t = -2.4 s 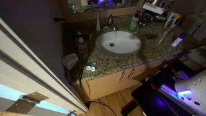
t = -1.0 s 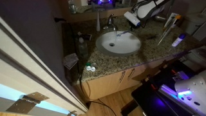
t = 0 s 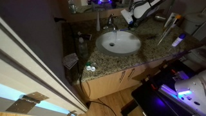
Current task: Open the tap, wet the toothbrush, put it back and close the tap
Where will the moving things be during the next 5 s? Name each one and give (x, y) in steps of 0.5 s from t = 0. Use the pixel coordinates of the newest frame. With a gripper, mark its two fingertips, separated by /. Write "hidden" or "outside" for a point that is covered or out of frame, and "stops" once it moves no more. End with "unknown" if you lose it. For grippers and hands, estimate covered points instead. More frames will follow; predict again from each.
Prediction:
blue toothbrush: (122, 30) (122, 30) (121, 31) (122, 30) (123, 29) (129, 27) (136, 23) (137, 25) (138, 27) (139, 29) (139, 29)
gripper: (129, 29)/(129, 28) (129, 29)/(129, 29) (128, 30)/(128, 29) (129, 29)/(129, 28) (131, 28)/(130, 27) (136, 25)/(136, 25) (146, 21)/(146, 21) (146, 27)/(146, 27) (146, 29)/(145, 27) (148, 29)/(144, 25) (150, 25)/(144, 19)

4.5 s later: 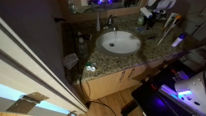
gripper: (147, 29)/(144, 25) (150, 25)/(144, 20) (149, 25)/(142, 19) (137, 18)/(128, 13) (135, 12)/(125, 7) (133, 4)/outside (126, 11)/(117, 9) (122, 10)/(112, 9) (118, 16)/(109, 15) (117, 17)/(109, 16) (114, 17)/(111, 17)

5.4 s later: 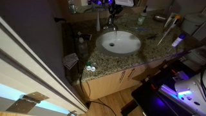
gripper: (113, 18)/(111, 17) (114, 21)/(113, 21) (116, 16)/(110, 16) (120, 6)/(111, 6) (119, 10)/(110, 10) (119, 12)/(110, 11) (118, 14)/(109, 14) (117, 16)/(109, 15) (114, 16)/(111, 16) (114, 17)/(111, 17) (115, 21)/(112, 21)

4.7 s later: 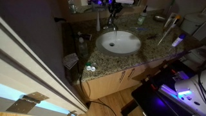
gripper: (114, 17)/(111, 17) (115, 22)/(112, 23) (116, 24)/(113, 25) (116, 24)/(109, 24) (114, 22)/(106, 22) (121, 6)/(113, 9) outside outside outside outside outside

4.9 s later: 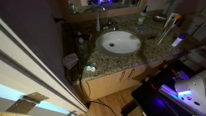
gripper: outside outside (177, 6)/(170, 1) (178, 9)/(171, 3) (172, 16)/(166, 10) (172, 16)/(167, 11) (169, 18)/(164, 13) (167, 18)/(163, 12) (166, 18)/(162, 12) (163, 17)/(160, 12) (162, 15)/(161, 13)

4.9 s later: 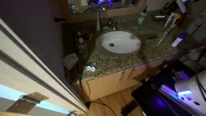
steel cup: (159, 17) (161, 14) (162, 10) (163, 7) (162, 9) (159, 13) (155, 18) stops
gripper: (162, 16)/(160, 13) (162, 13)/(162, 13) (161, 6)/(160, 6) (160, 6)/(159, 6) (160, 8)/(159, 8) (155, 12)/(155, 13) (153, 17)/(152, 17) (154, 18)/(152, 19) (161, 10)/(155, 11) outside/(164, 3) (170, 0)/(166, 4)

